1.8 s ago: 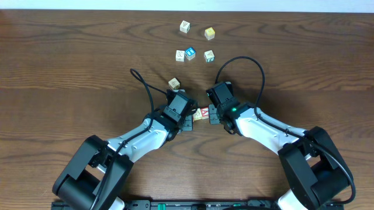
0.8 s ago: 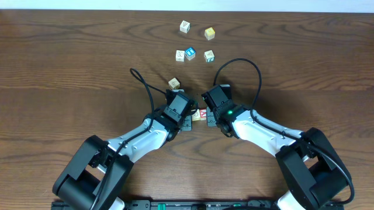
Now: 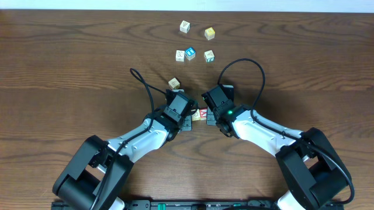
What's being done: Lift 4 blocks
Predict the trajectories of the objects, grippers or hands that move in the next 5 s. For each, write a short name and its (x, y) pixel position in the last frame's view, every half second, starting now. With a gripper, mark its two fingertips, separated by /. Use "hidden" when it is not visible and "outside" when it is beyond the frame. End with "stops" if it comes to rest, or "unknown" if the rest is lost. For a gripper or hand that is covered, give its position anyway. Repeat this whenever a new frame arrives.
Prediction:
red U block: (186, 116) (185, 115) (185, 115) (185, 115) (184, 116) (183, 116) (183, 116) (182, 116) (179, 116) stops
cream picture block: (195, 114) (195, 114) (195, 115) (195, 115) (193, 115) (193, 116) (192, 116) (191, 116) (188, 116) stops
red A block: (204, 114) (203, 114) (204, 115) (204, 115) (202, 115) (201, 116) (201, 116) (200, 116) (197, 116) stops
red M block: (213, 114) (212, 114) (212, 114) (213, 115) (211, 115) (211, 116) (210, 116) (210, 116) (206, 116) stops
robot's left gripper: (183, 116)/(184, 116) (180, 115)/(183, 115) (180, 115)/(183, 115) (178, 115)/(185, 115) (180, 117)/(181, 117) (179, 117)/(180, 117) (179, 117)/(180, 117) (178, 119)/(179, 118) (174, 118)/(175, 118) stops
robot's right gripper: (217, 113)/(217, 113) (216, 113)/(216, 113) (217, 114)/(217, 114) (218, 115)/(218, 115) (215, 115)/(215, 115) (214, 116)/(214, 116) (214, 116)/(214, 116) (213, 116)/(213, 116) (210, 118)/(210, 118) stops

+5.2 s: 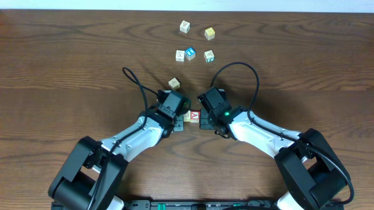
robot's left gripper: (171, 118)/(172, 118) (169, 117)/(169, 117) (165, 115)/(165, 115) (158, 112)/(159, 112) (152, 98)/(153, 98) (144, 92)/(145, 92) (99, 98)/(103, 97) (49, 130)/(70, 122) (14, 149)/(37, 135) (8, 153)/(38, 135) (9, 156)/(40, 137)
robot's right gripper: (208, 118)/(208, 118) (206, 118)/(206, 118) (205, 118)/(205, 118) (206, 119)/(206, 119) (210, 117)/(210, 117) (227, 102)/(227, 102) (265, 80)/(279, 82) (268, 80)/(300, 85) (271, 76)/(303, 80) (281, 76)/(315, 77) (281, 76)/(316, 77)

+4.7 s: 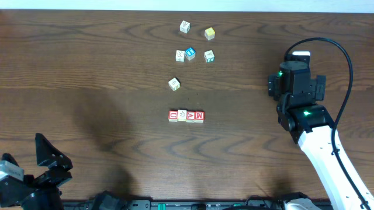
robot's left gripper: (8, 153)/(38, 135) (6, 154)/(35, 135) (49, 109)/(77, 98) (73, 120)/(97, 111) (79, 124)/(103, 117) stops
robot's right gripper: (281, 76)/(316, 77) (281, 76)/(316, 77) (281, 76)/(316, 77) (281, 76)/(316, 77) (281, 76)/(316, 77) (281, 76)/(316, 77) (291, 78)/(329, 82) (301, 100)/(340, 108) (287, 112)/(320, 116) (272, 117)/(302, 119) (269, 118)/(301, 119)

